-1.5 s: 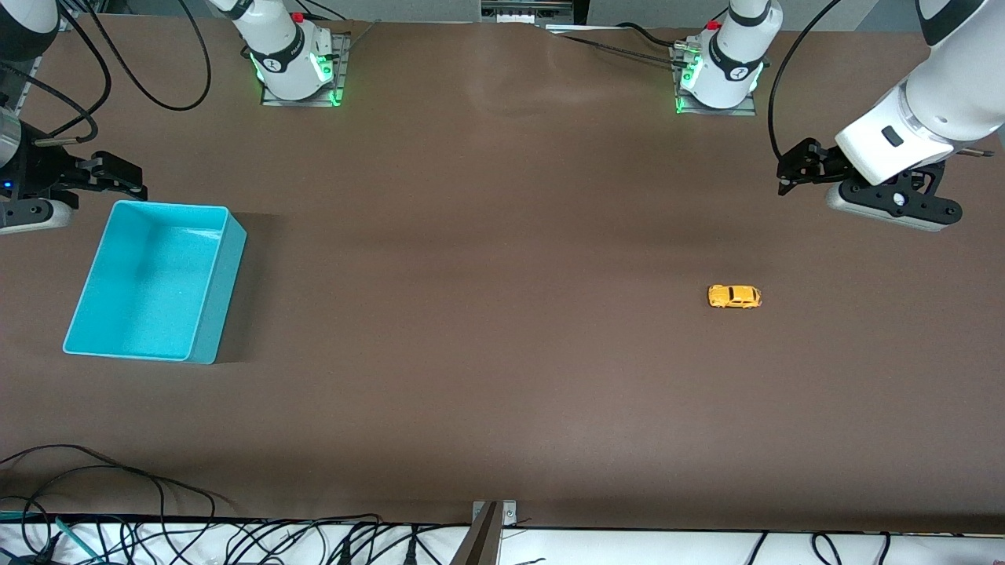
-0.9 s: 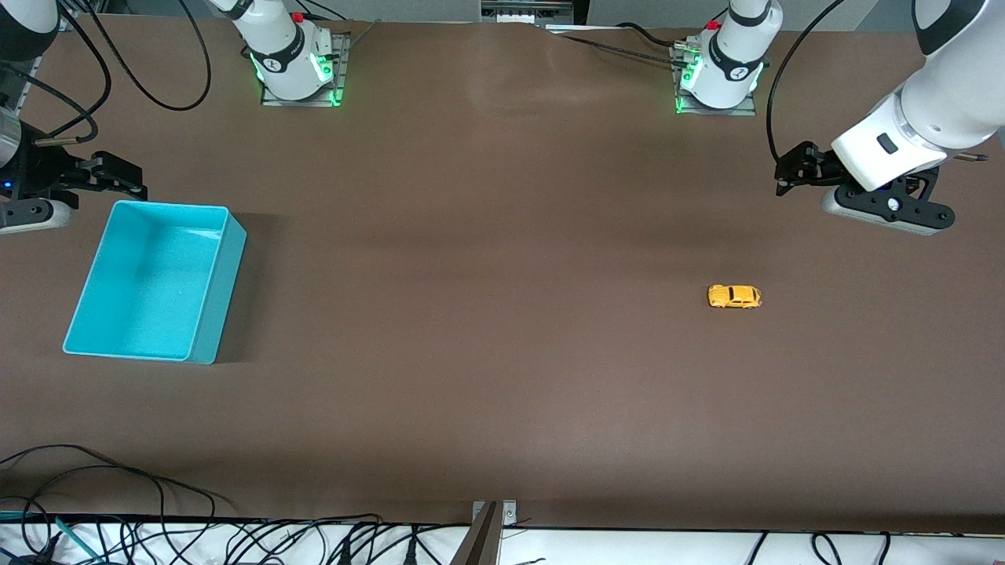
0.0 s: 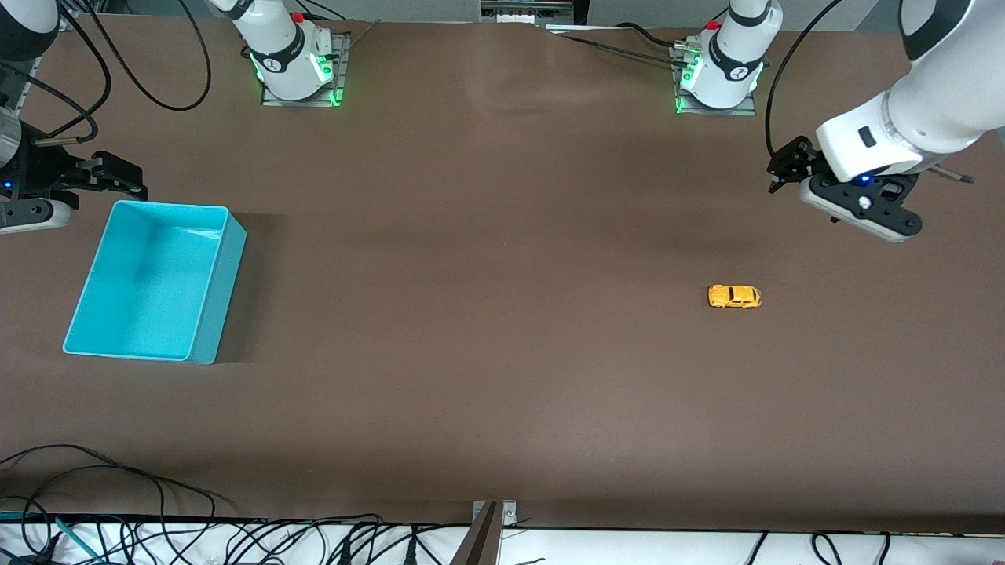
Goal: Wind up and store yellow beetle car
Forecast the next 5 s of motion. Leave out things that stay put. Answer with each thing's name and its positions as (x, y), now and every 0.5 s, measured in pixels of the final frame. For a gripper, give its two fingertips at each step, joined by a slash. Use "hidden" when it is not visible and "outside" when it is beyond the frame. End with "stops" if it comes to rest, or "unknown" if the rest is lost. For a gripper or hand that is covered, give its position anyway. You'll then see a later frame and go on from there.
yellow beetle toy car: (735, 297) (735, 297) (735, 297) (735, 297) (734, 294) (734, 292) (733, 290) (736, 290) (751, 290) (782, 290) (805, 290)
robot's left gripper: (775, 188)/(831, 215) (766, 219)/(800, 260) (752, 243)/(763, 288) (735, 267)/(739, 309) (729, 272)/(734, 311) (733, 271)/(736, 310) (732, 282)/(733, 301) (733, 282)/(734, 301) (749, 283)/(751, 301) (781, 282)/(784, 301) (803, 282)/(806, 300)

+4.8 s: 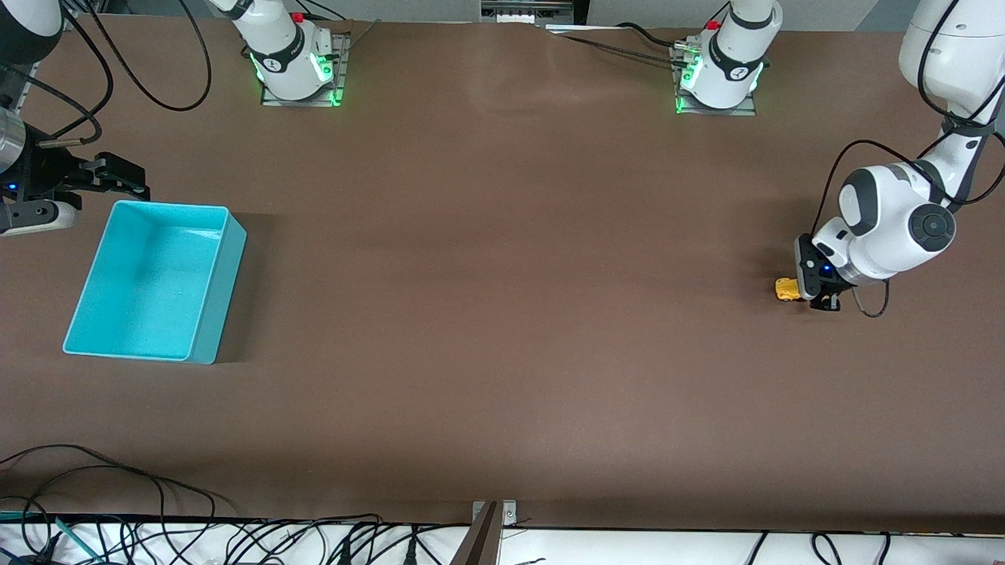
yellow beetle toy car: (801, 290) (811, 290) (817, 290) (824, 289) (754, 292) (648, 296) (508, 306) (401, 317) (307, 326) (261, 331) (261, 331)
robot's left gripper: (798, 282)/(801, 300) (809, 282)/(811, 300) (819, 281)/(822, 300) (823, 281)/(826, 299) (834, 269)/(841, 305) (843, 272)/(850, 311) (844, 280)/(850, 321) (843, 280)/(847, 322) (846, 274)/(854, 318) (857, 237)/(888, 281) (823, 200)/(878, 231)

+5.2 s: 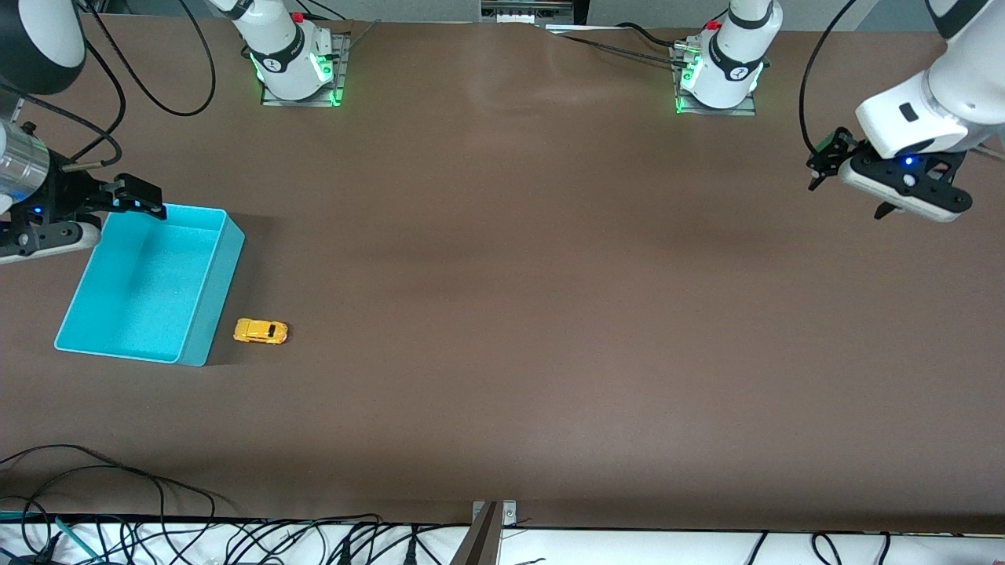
yellow beetle toy car: (261, 331) (261, 331) (261, 331) (261, 331) (261, 331) (261, 331) (262, 331) (262, 326) (252, 314) (227, 292) (179, 281)
robot's left gripper: (815, 187)/(874, 214) (816, 175)/(880, 190) (823, 195)/(887, 209) (827, 199)/(891, 212) (824, 197)/(889, 211) (823, 193)/(888, 206) stops
robot's right gripper: (100, 223)/(160, 213) (139, 251)/(192, 238) (186, 270)/(232, 249) (211, 309)/(248, 279) (234, 330)/(258, 292) (252, 339)/(267, 300) (258, 341)/(269, 308) (258, 337)/(265, 318) (247, 323)/(253, 303) (223, 303)/(228, 281) (180, 295)/(181, 273)

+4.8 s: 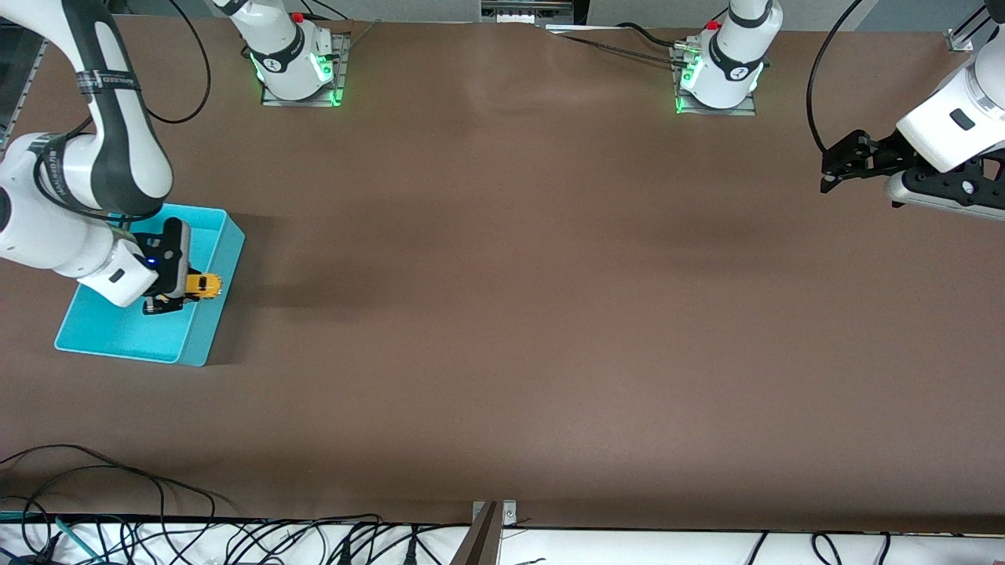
yellow beetle toy car: (195, 286) (156, 274) (160, 257) (162, 247) (165, 245) (169, 246) stops
robot's right gripper: (193, 297)/(196, 276) (156, 288)/(155, 267) (155, 267)/(151, 248) (166, 260)/(160, 243) (169, 251)/(162, 235) (172, 255)/(163, 234) (166, 258)/(154, 226) (160, 269)/(153, 231) (160, 278)/(172, 233) (147, 261)/(184, 220) (154, 237)/(204, 212)

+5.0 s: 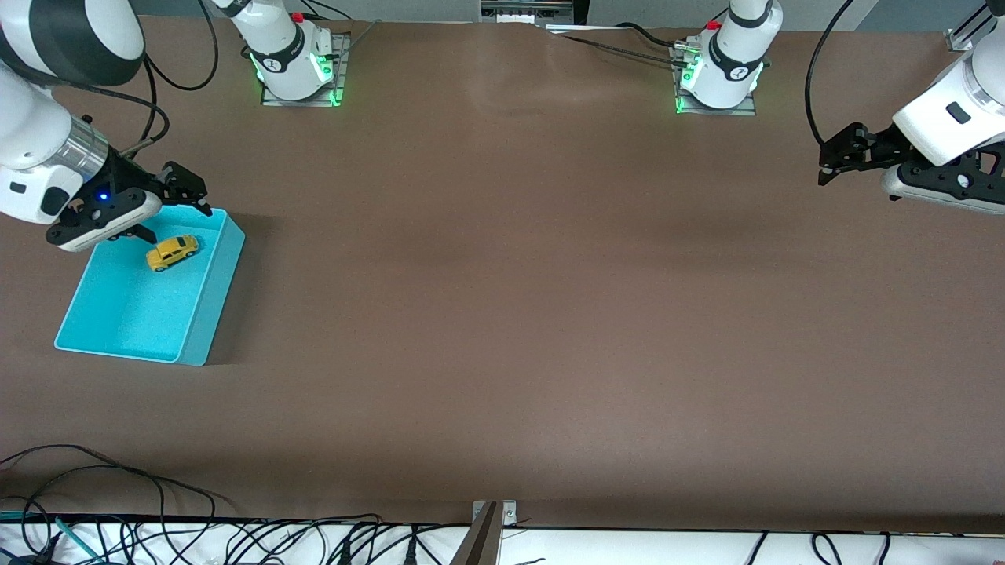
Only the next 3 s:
robot's right gripper: (154, 238)/(204, 213) (140, 219)/(195, 203) (134, 202)/(193, 191) (114, 201)/(173, 193) (101, 200)/(162, 193) (90, 195)/(153, 188) (75, 181)/(141, 173)

